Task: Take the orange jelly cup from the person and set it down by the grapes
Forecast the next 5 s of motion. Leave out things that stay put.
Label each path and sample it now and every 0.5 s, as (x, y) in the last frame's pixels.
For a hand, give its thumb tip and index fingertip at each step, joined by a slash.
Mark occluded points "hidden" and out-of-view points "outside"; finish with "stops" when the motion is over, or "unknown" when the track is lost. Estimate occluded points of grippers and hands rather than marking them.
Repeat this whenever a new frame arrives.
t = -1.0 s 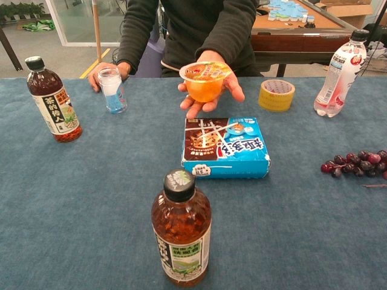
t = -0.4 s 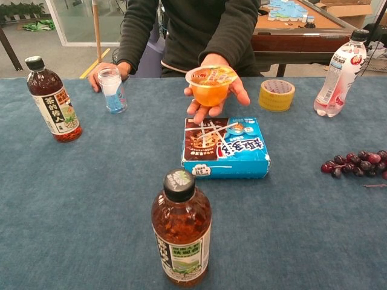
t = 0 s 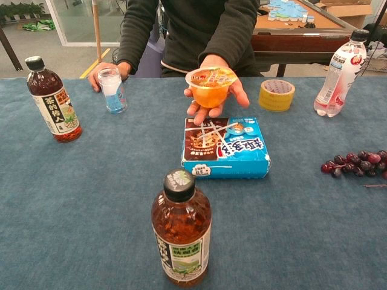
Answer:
orange jelly cup: (210, 86) (210, 86) (210, 85) (208, 82) (206, 80) (206, 80) (217, 68) (268, 72) (297, 96) (300, 121) (301, 130)
five-fingered robot hand: outside (322, 92)/(286, 31) (244, 87)/(216, 37) (220, 93)/(196, 47) (201, 93)/(181, 51) (193, 89)/(180, 63) (202, 75)/(190, 54) (255, 79)/(240, 58) (285, 103)/(270, 83) (289, 129)/(274, 109) (291, 138)/(272, 113)
human hand on the right: (246, 105)/(212, 114) (245, 105)/(211, 113) (246, 103)/(212, 112) (248, 104)/(209, 112) (249, 103)/(208, 110) (249, 102)/(206, 112) (249, 98)/(206, 105) (247, 99)/(205, 106) (245, 102)/(204, 109) (245, 104)/(204, 112) (245, 105)/(206, 113)

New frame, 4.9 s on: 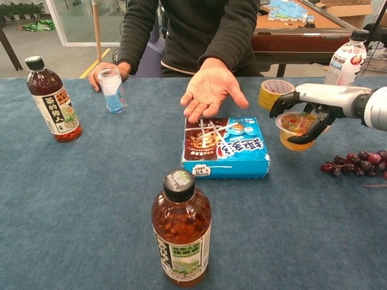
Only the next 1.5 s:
orange jelly cup: (299, 130) (306, 128) (313, 138) (314, 140)
five-fingered robot hand: (288, 140)/(271, 116) (300, 133)/(276, 101) (311, 134)/(285, 88) outside

